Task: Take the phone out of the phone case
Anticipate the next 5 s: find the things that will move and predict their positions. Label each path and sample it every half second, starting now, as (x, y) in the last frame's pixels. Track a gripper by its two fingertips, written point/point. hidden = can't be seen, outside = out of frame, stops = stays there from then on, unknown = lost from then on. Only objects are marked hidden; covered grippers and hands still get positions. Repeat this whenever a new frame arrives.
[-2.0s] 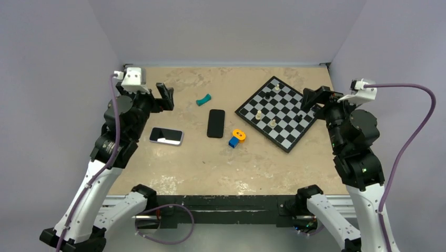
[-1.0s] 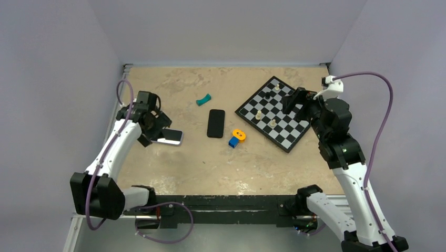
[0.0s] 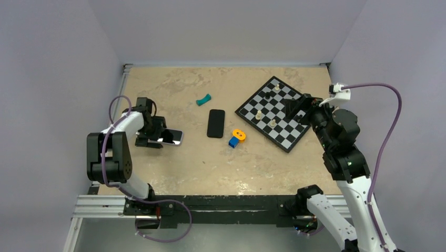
black smartphone: (167, 136) (167, 136) (167, 136) (167, 137) (167, 138) (170, 135) (180, 130) (195, 129) (202, 133) (216, 134) (230, 126)
lavender phone case: (167, 136) (167, 136) (167, 136) (167, 137) (167, 138) (170, 135) (180, 130) (195, 129) (202, 133) (216, 134) (230, 126)
robot's left gripper: (162, 146)/(165, 128) (165, 143)/(166, 128) (165, 143)/(167, 129) (166, 146)/(169, 130) (167, 146)/(169, 131) (166, 145)/(171, 130) (177, 132)/(187, 119) (190, 134)/(202, 124) (191, 140)/(203, 130) (188, 126)/(204, 118) (205, 107)/(217, 106)
robot's right gripper: (286, 99)/(308, 101) (287, 99)/(309, 102) (287, 99)/(308, 102) (287, 99)/(309, 102) (289, 99)/(311, 102) (282, 100)/(303, 103) (226, 128)/(242, 125) (200, 134)/(212, 130) (199, 137)/(202, 136) (209, 142)/(210, 142) (239, 125)/(239, 125)

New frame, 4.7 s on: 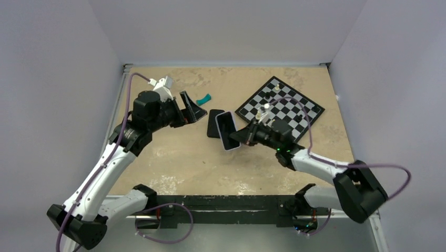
black smartphone: (227, 131) (232, 121) (226, 119) (222, 118) (220, 118) (221, 124) stops
lavender phone case: (227, 131) (232, 121) (226, 119) (222, 118) (220, 118) (221, 124) stops
robot's left gripper: (190, 116)/(206, 112) (215, 111)/(222, 112) (218, 109)/(222, 110) (222, 112)/(223, 112) (221, 112)/(221, 113) (222, 118)/(222, 119) (224, 122)/(224, 123) (225, 122)/(225, 123) (212, 142)/(214, 145) (218, 138)/(218, 138) (218, 137)/(218, 138)
robot's right gripper: (230, 135)/(231, 135) (235, 125)/(235, 125) (228, 125)/(228, 125) (226, 122)/(226, 122) (220, 123)/(220, 122) (222, 131)/(225, 126) (227, 116)/(228, 114) (226, 113)/(227, 113) (230, 107)/(230, 107) (227, 111)/(227, 111) (222, 117)/(222, 117)

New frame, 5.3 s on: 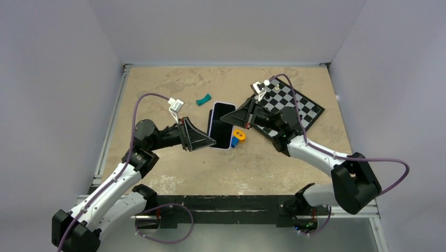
black smartphone: (222, 125) (222, 124) (222, 122) (223, 121) (224, 121) (224, 122) (220, 111) (210, 102) stops
lavender phone case: (222, 125) (222, 124) (222, 122) (223, 121) (224, 121) (224, 122) (220, 111) (210, 102) stops
robot's left gripper: (215, 139)/(216, 141) (214, 142)/(215, 144) (214, 144)/(215, 146) (215, 143)/(216, 144) (217, 143)/(217, 145) (213, 132)/(213, 132) (203, 139)/(206, 144) (204, 129)/(207, 133) (205, 125)/(206, 127) stops
robot's right gripper: (221, 117)/(220, 117) (220, 117)/(220, 117) (220, 113)/(220, 113) (222, 113)/(222, 113) (223, 112)/(222, 113) (223, 114)/(221, 115) (221, 99)/(221, 99) (209, 96)/(209, 96) stops

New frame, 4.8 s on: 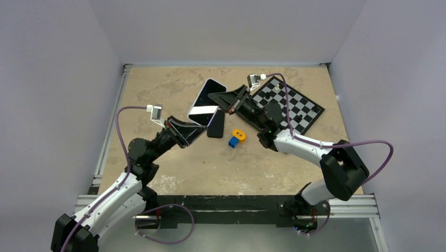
robot's left gripper: (206, 125)/(207, 126) (206, 125)/(206, 126) (203, 123)/(204, 124) (201, 129)/(202, 130) (197, 134)/(197, 134) (192, 137)/(197, 142) (198, 136)/(202, 141) (198, 131)/(201, 134) (197, 130)/(200, 133) (196, 127)/(199, 129) (195, 123)/(199, 123)
robot's right gripper: (208, 95)/(208, 95) (209, 94)/(208, 95) (209, 95)/(208, 96) (207, 100)/(206, 101) (214, 97)/(212, 98) (218, 96)/(217, 97) (216, 99)/(215, 100) stops

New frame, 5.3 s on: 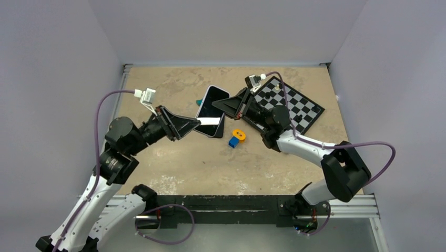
black smartphone: (211, 111) (211, 111) (199, 108) (189, 103) (191, 101) (193, 101) (196, 111) (189, 119) (182, 111) stops
lavender phone case: (211, 111) (211, 111) (199, 108) (189, 103) (191, 101) (193, 101) (207, 87) (233, 94) (250, 114) (240, 133) (227, 152)
robot's left gripper: (198, 119)/(201, 120) (210, 122)/(210, 122) (202, 121)/(202, 120) (190, 112)/(190, 111) (195, 111)/(195, 110) (198, 111)/(198, 111) (201, 123)/(201, 122) (194, 130)/(195, 130) (182, 116)/(183, 115) (183, 112)/(184, 111) (180, 113)/(183, 111)
robot's right gripper: (212, 103)/(211, 104) (209, 104)/(208, 104) (206, 113)/(204, 111) (208, 119)/(207, 119) (202, 123)/(201, 123) (200, 118)/(200, 118) (206, 92)/(206, 93) (233, 117)/(234, 117) (254, 129)/(255, 129) (248, 142)/(249, 142) (231, 165)/(232, 165)

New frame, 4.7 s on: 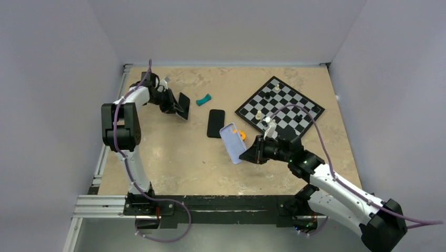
lavender phone case: (233, 143) (221, 161) (215, 171) (214, 176) (214, 176) (217, 171) (219, 174) stops
black smartphone with dark rim: (216, 123) (216, 123) (216, 123) (216, 123) (216, 123) (216, 123) (216, 123) (216, 123) (215, 125) (210, 133) (209, 134)
robot's left gripper: (182, 112)/(183, 111) (177, 115)/(182, 112) (168, 106)/(177, 102) (173, 108)/(184, 102) (184, 110)/(198, 105) (197, 117)/(213, 116) (200, 123)/(218, 122) (207, 125)/(225, 126) (207, 128)/(221, 130) (202, 132)/(220, 136) (202, 132)/(215, 136)
robot's right gripper: (240, 156)/(241, 156) (227, 171)/(228, 171) (219, 180)/(220, 181) (211, 185)/(219, 192) (212, 184)/(221, 193) (218, 176)/(228, 181) (227, 170)/(237, 171) (239, 166)/(249, 167) stops

